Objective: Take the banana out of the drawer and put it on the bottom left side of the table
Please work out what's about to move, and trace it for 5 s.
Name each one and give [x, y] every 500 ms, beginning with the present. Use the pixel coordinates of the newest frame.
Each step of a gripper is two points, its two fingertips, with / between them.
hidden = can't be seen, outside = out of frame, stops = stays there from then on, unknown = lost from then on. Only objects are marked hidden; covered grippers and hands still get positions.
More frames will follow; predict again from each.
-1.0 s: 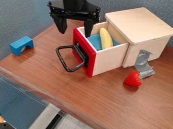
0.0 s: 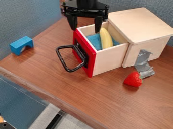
yellow toy banana: [106, 40] [106, 40] [106, 40] [106, 40] [105, 41] [105, 34] [95, 30] [70, 30] [44, 31] [37, 53] [33, 64]
black robot gripper: [74, 30]/[97, 33] [82, 34]/[104, 37] [89, 37]/[110, 41] [90, 40]/[111, 44] [92, 45]/[112, 48] [95, 39]/[113, 41] [87, 35]/[103, 36] [61, 36]/[79, 37] [35, 37]/[54, 38] [29, 57]/[46, 59] [25, 67]/[43, 69]

